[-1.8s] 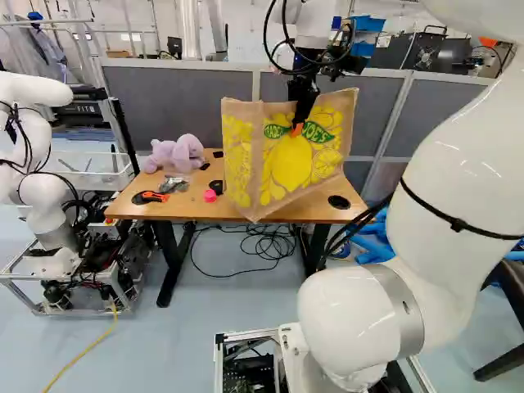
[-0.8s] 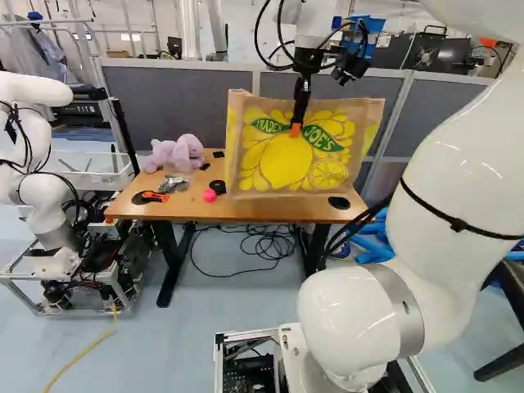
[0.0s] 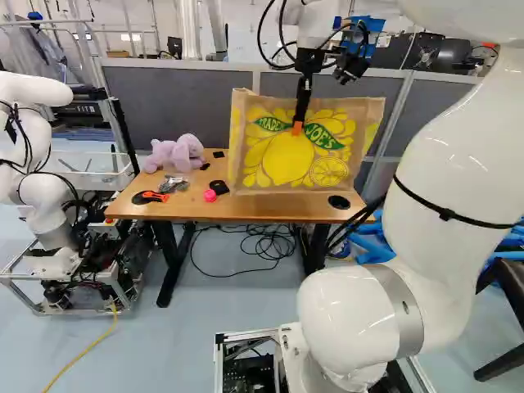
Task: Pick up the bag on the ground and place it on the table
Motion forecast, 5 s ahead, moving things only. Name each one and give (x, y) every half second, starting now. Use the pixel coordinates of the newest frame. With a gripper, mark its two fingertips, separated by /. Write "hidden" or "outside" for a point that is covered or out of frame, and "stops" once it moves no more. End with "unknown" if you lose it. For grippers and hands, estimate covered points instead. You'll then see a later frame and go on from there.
burlap tote bag with lemon print: (302, 143) (307, 143) (313, 151) (312, 155) (309, 160) stops
robot's right gripper: (294, 136)/(294, 136) (298, 135)/(298, 136) (303, 144)/(303, 144) (302, 147)/(302, 148) (300, 154)/(300, 154) (299, 157)/(299, 158) (300, 151)/(299, 160) (301, 145)/(300, 157) (302, 136)/(301, 149) (304, 127)/(303, 140) (306, 119)/(305, 131)

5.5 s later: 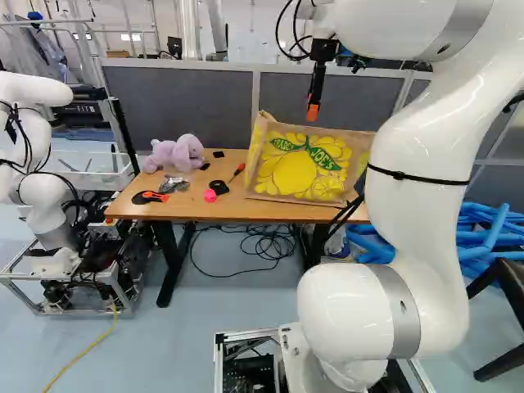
burlap tote bag with lemon print: (309, 161) (309, 161) (309, 161) (309, 161) (309, 161) (307, 159) (297, 149) (288, 136) (284, 130) stops

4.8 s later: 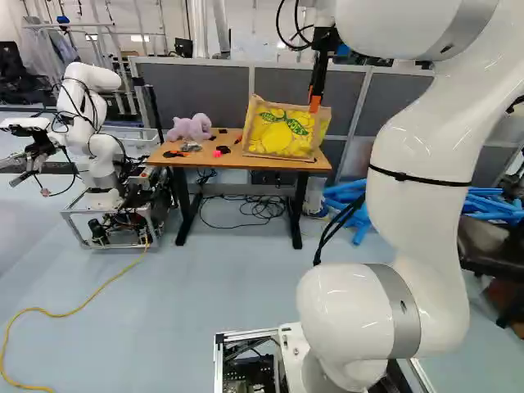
robot's right gripper: (310, 103)/(310, 114) (307, 106)/(310, 118) (302, 110)/(308, 126) (296, 116)/(307, 136) (289, 123)/(305, 147) (282, 133)/(304, 156) (276, 143)/(303, 163) (273, 154)/(303, 168) (271, 163)/(304, 171) (271, 170)/(305, 173) (271, 175)/(306, 175)

